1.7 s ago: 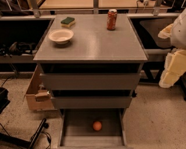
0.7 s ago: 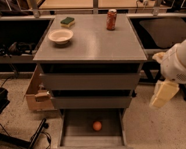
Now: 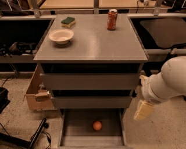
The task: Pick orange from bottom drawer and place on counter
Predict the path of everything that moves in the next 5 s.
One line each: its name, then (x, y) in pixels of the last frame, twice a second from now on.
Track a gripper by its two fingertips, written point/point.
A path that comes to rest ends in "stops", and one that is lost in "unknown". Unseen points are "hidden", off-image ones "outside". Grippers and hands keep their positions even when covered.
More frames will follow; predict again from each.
robot gripper: (136, 119)/(140, 77) (136, 118)/(140, 76) (129, 121)/(134, 83) (118, 127)/(125, 94) (111, 129)/(119, 100) (109, 131)/(118, 103) (109, 131)/(117, 105) (110, 131)/(117, 107) (110, 132)/(117, 109) (110, 133)/(115, 111) (106, 134)/(111, 113)

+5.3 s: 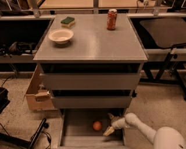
orange: (97, 126) (97, 126) (97, 126) (95, 128) (94, 129) (94, 130) (102, 124) (111, 121) (119, 123) (124, 117) (125, 106)
robot gripper: (104, 135)/(109, 114) (101, 136)/(105, 115) (97, 135)/(100, 118) (94, 134)/(97, 121) (93, 134)/(96, 123) (93, 135)/(96, 123) (100, 129)/(104, 118) (109, 127)/(113, 115) (116, 129)/(121, 116) (120, 124)/(127, 110) (120, 113)/(128, 99)

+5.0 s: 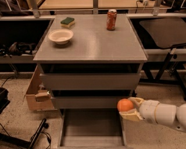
orange: (125, 106) (125, 101) (126, 91) (120, 66) (114, 42) (109, 28) (105, 35) (106, 38) stops
robot gripper: (120, 113)/(128, 99) (120, 109)/(128, 94) (120, 99)/(130, 84) (114, 73)/(124, 60) (108, 48)/(118, 36) (103, 33)/(113, 23) (100, 40)/(109, 31) (101, 43)/(110, 35) (101, 44)/(110, 35) (100, 45)/(111, 34) (98, 49)/(113, 32)

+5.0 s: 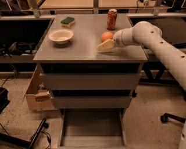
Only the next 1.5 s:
robot gripper: (98, 49)/(113, 32) (99, 48)/(114, 31) (108, 41)/(125, 24) (131, 37)/(153, 13)

